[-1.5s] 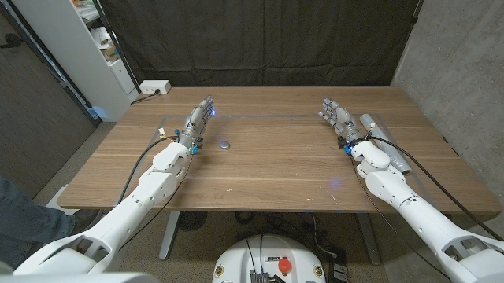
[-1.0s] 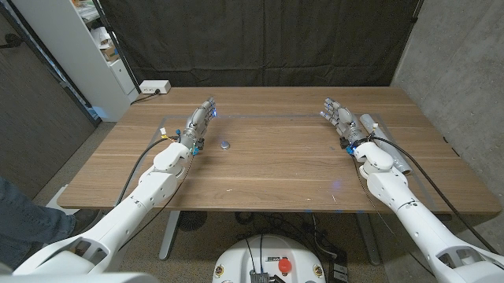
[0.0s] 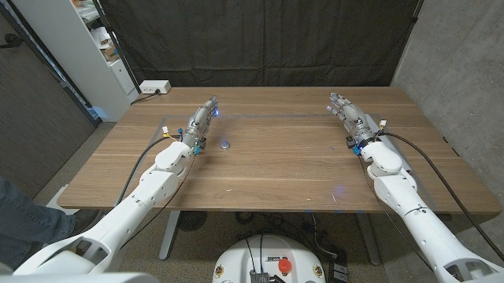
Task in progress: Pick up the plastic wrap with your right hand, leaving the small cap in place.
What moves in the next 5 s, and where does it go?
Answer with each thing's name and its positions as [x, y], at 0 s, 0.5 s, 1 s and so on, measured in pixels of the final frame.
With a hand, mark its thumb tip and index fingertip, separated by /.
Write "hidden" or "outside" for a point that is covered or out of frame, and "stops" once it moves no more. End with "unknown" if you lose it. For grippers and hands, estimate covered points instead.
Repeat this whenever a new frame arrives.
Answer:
right robot hand: [327, 108]/[332, 94] [331, 105]/[334, 92] [335, 103]/[337, 90] [338, 101]/[340, 88] [337, 96]/[341, 86] [336, 96]/[342, 86] [337, 97]/[344, 87] [337, 100]/[346, 87] [339, 102]/[347, 88] [340, 104]/[349, 89] [341, 107]/[351, 91]

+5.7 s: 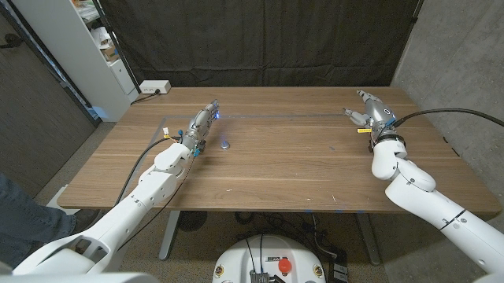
right robot hand: [343, 109]/[358, 91] [346, 111]/[362, 93] [348, 112]/[366, 95] [352, 114]/[371, 97] [356, 118]/[376, 101] [360, 122]/[379, 105] [361, 125]/[380, 107] [362, 128]/[380, 109] [363, 130]/[380, 112] [364, 131]/[381, 114] [366, 133]/[381, 116]

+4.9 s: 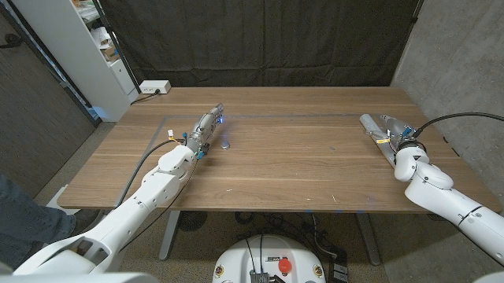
right robot hand: [365, 133]/[381, 116] [366, 135]/[381, 118] [367, 137]/[381, 123] [366, 138]/[383, 127] [368, 139]/[384, 128] [370, 139]/[385, 129] stops

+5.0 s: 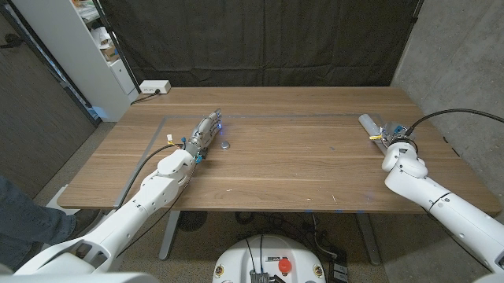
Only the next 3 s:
plastic wrap roll: [384, 143] [386, 140] [388, 136] [389, 131] [390, 128] [391, 123] [392, 116]
right robot hand: [373, 139]/[383, 130] [374, 136]/[384, 127] [376, 133]/[386, 123] [377, 128]/[388, 118] [378, 124]/[388, 115] [379, 119]/[389, 110] [380, 113]/[391, 103]

